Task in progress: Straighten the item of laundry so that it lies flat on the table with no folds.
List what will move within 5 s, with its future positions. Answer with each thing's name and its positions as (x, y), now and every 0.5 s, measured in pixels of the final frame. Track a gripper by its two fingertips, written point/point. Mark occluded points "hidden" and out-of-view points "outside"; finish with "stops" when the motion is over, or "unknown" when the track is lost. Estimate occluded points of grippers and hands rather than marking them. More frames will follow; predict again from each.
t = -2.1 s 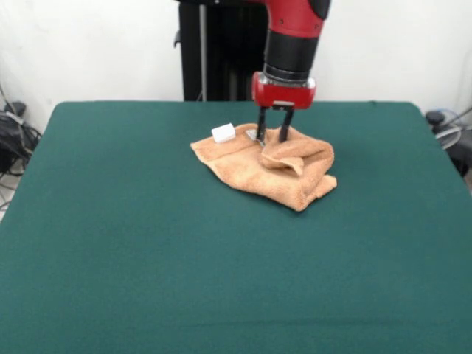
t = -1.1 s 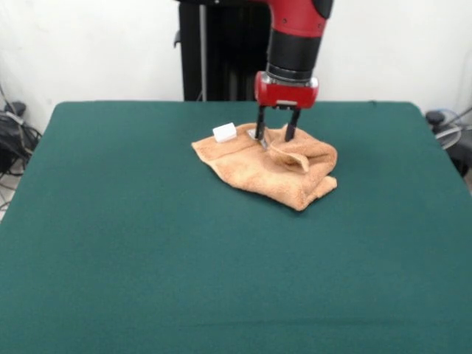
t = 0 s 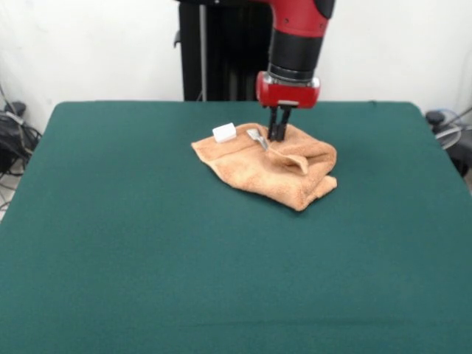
gripper: (278, 138)/(278, 138) (275, 138)/(275, 138) (282, 140)/(260, 139) (282, 141)/(260, 140) (287, 142)/(264, 141) (298, 143)/(274, 142) (299, 143)/(274, 142) (300, 144)/(276, 143) (308, 145)/(285, 144) (309, 148)/(285, 147) (299, 145)/(276, 144)

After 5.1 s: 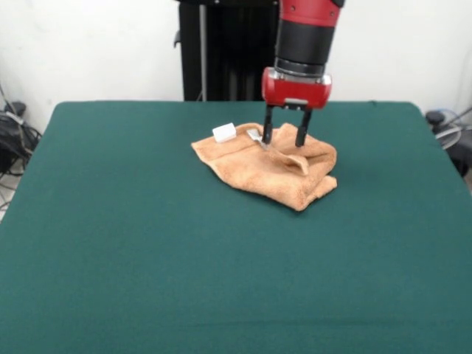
gripper: (298, 144)/(274, 142) (298, 138)/(273, 137) (297, 146)/(272, 145) (296, 150)/(272, 148) (298, 150)/(274, 148) (296, 150)/(272, 149) (293, 152)/(270, 151) (293, 153)/(270, 152) (282, 154)/(281, 154) (279, 155)/(279, 155) (272, 149)/(272, 149)

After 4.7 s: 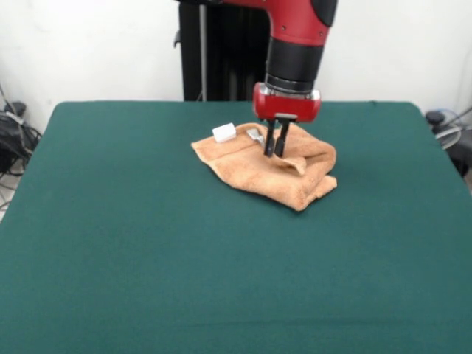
orange towel: (271, 163) (271, 162) (270, 161) (270, 159) (267, 151) (257, 138) (241, 121) (223, 111) (211, 95) (190, 87) (162, 84)
gripper: (277, 155)/(277, 155) (273, 147)/(273, 147) (270, 134)/(270, 134) (265, 124)/(265, 124) (257, 92)/(257, 92) (245, 34)/(245, 34) (225, 2)/(225, 2) outside outside outside outside

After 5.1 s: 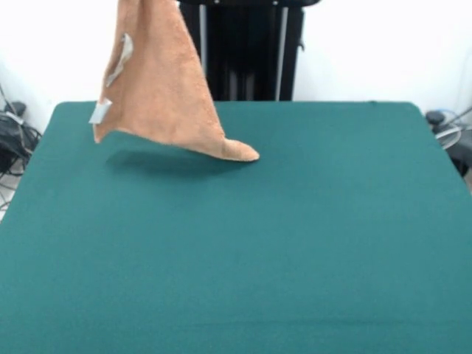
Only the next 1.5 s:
orange towel: (159, 84) (135, 81) (125, 80) (125, 81)

